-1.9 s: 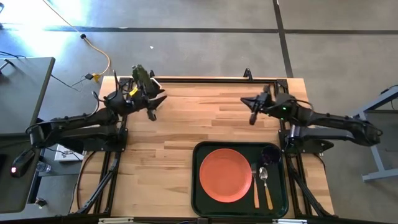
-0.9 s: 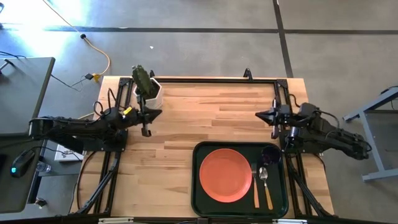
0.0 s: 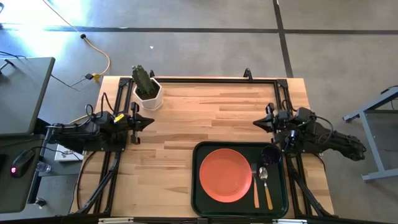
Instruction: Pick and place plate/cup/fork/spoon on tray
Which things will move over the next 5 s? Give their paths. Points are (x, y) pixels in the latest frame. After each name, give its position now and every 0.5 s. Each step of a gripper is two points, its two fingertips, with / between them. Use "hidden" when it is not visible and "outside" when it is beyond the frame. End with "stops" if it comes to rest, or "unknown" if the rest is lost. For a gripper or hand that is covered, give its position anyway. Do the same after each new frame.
robot's right gripper: (254, 123)/(254, 123) (252, 134)/(252, 134) (249, 136)/(249, 136) (248, 135)/(248, 135) (251, 135)/(251, 135) (250, 131)/(250, 131) stops

